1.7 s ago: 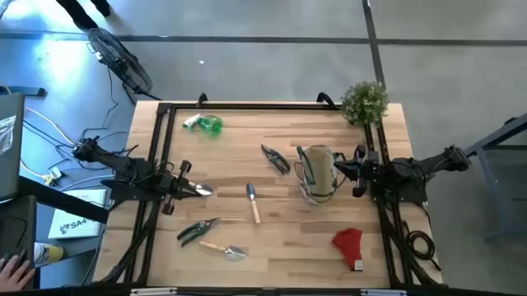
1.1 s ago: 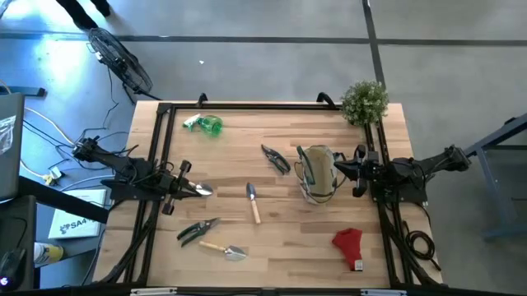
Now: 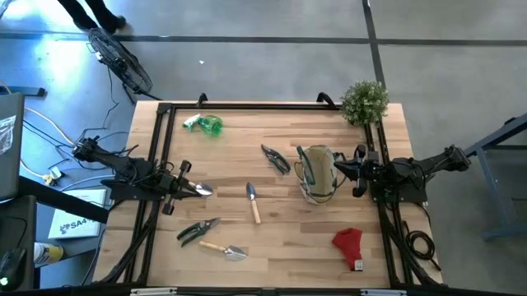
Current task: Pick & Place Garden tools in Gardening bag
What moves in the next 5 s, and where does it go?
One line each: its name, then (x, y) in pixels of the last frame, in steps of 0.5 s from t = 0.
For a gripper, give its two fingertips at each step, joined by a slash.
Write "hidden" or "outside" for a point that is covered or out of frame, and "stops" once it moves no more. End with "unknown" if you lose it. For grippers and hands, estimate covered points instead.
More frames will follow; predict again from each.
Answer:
robot's left gripper: (201, 196)/(201, 196) (201, 196)/(201, 196) (201, 195)/(201, 195) (201, 195)/(201, 195) (205, 186)/(204, 187) (205, 169)/(204, 180) (193, 151)/(192, 166) (192, 129)/(197, 143) (181, 124)/(188, 137) (180, 123)/(187, 135) (184, 125)/(192, 137)
robot's right gripper: (333, 163)/(333, 163) (333, 163)/(333, 163) (333, 163)/(333, 163) (334, 161)/(334, 161) (334, 171)/(334, 169) (336, 162)/(338, 150) (343, 156)/(344, 144) (347, 160)/(346, 147) (345, 162)/(343, 149) (372, 162)/(366, 145) (335, 174)/(335, 159)

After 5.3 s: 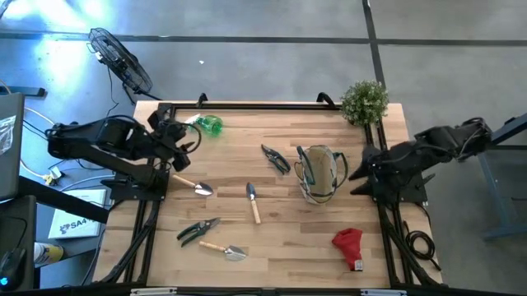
red gardening glove: (349, 247) (349, 247) (349, 247) (349, 247) (346, 249) (345, 249) (337, 233) (322, 192) (321, 155) (324, 162) (320, 164)
robot's left gripper: (187, 129)/(194, 141) (194, 131)/(201, 143) (199, 142)/(205, 154) (201, 151)/(207, 163) (206, 156)/(212, 167) (213, 163)/(218, 175) (214, 162)/(218, 173) (216, 156)/(221, 168) (216, 157)/(221, 168) (207, 159)/(211, 170) (207, 158)/(212, 169)
robot's right gripper: (348, 194)/(347, 182) (353, 211)/(362, 203) (350, 241)/(360, 232) (350, 250)/(362, 243) (342, 257)/(353, 248) (341, 253)/(347, 248) (348, 244)/(349, 242) (314, 182)/(315, 180) (325, 152)/(327, 151) (326, 169)/(328, 168) (317, 173)/(324, 171)

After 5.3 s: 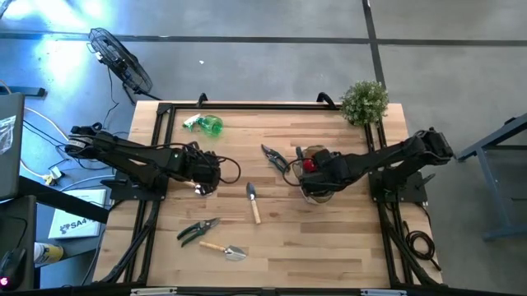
robot's left gripper: (207, 161)/(212, 172) (207, 163)/(212, 174) (207, 163)/(212, 174) (207, 163)/(211, 174) (207, 163)/(211, 174) (202, 147)/(206, 158) (193, 147)/(193, 159) (194, 128)/(192, 140) (195, 117)/(195, 127) (195, 117)/(194, 127) (201, 115)/(202, 125)
robot's right gripper: (315, 173)/(325, 170) (318, 170)/(332, 165) (322, 170)/(336, 166) (323, 185)/(337, 180) (325, 185)/(338, 181) (313, 216)/(321, 202) (313, 233)/(318, 216) (303, 250)/(307, 233) (298, 260)/(301, 244) stops

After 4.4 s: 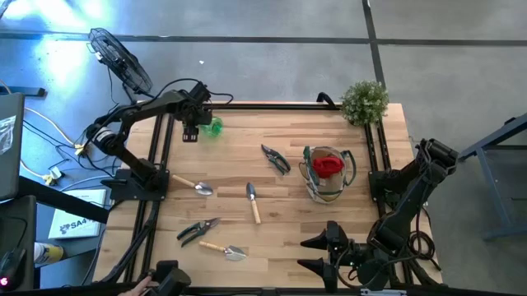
green spray bottle: (206, 125) (208, 125) (211, 126) (213, 125) (216, 123) (223, 138) (229, 170) (240, 208) (255, 226) stops
robot's left gripper: (195, 119)/(194, 129) (199, 116)/(200, 126) (198, 118)/(200, 127) (201, 122)/(203, 130) (203, 123)/(205, 127) (210, 125)/(210, 131) (238, 152)/(238, 159) (262, 207)/(260, 216) (277, 217)/(276, 226) stops
robot's right gripper: (298, 260)/(301, 244) (297, 260)/(300, 244) (297, 260)/(300, 244) (296, 259)/(299, 243) (297, 261)/(299, 245) outside/(301, 276) outside/(314, 287) (308, 258)/(312, 236) (282, 239)/(287, 217) (268, 231)/(271, 210) (263, 226)/(264, 207)

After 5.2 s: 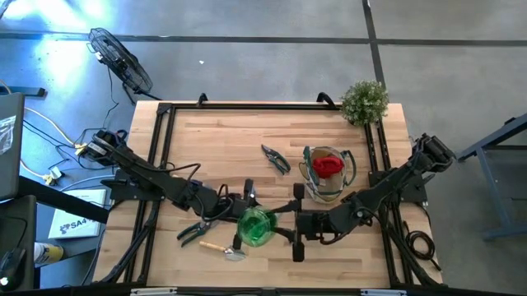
green spray bottle: (257, 225) (258, 224) (259, 224) (270, 224) (310, 205) (336, 153) (348, 118) (329, 144) (328, 157) (328, 165) (327, 169)
robot's left gripper: (277, 218)/(275, 226) (277, 214)/(275, 229) (278, 211)/(274, 232) (275, 211)/(271, 232) (270, 213)/(267, 234) (265, 219)/(260, 239) (264, 224)/(258, 243) stops
robot's right gripper: (263, 223)/(263, 212) (263, 223)/(263, 213) (264, 223)/(265, 213) (278, 220)/(280, 211) (312, 210)/(317, 202) (328, 155)/(334, 149) (333, 133)/(339, 129) (325, 156)/(331, 153) (328, 167)/(334, 165) (331, 174)/(337, 172) (333, 185)/(340, 182)

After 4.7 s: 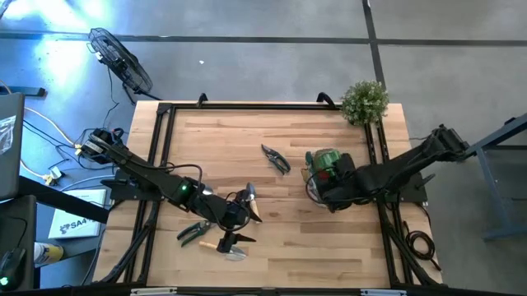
red gardening glove: (325, 173) hidden hidden hidden hidden (327, 183) (327, 183) (328, 184) (328, 184) (328, 184) hidden
green spray bottle: (328, 168) (326, 170) (325, 172) (325, 173) (326, 174) (328, 175) (328, 176) (329, 177) (329, 177) (329, 177) (330, 184)
canvas gardening bag: (327, 178) (326, 179) (325, 181) (326, 181) (326, 181) (327, 182) (327, 182) (327, 182) (327, 182) (327, 182) (329, 189)
robot's left gripper: (262, 223)/(256, 242) (262, 223)/(256, 242) (261, 223)/(255, 242) (261, 223)/(255, 241) (260, 221)/(255, 240) (260, 223)/(254, 241) (264, 211)/(262, 230) (278, 213)/(278, 214) (286, 178)/(286, 178) (295, 177)/(295, 177) (311, 199)/(311, 199)
robot's right gripper: (331, 178)/(338, 176) (330, 186)/(337, 184) (327, 190)/(338, 186) (328, 192)/(339, 187) (325, 188)/(335, 184) (315, 203)/(315, 194) (324, 248)/(324, 246) (376, 207)/(376, 207) (364, 183)/(364, 183) (359, 168)/(359, 168) (341, 175)/(341, 175)

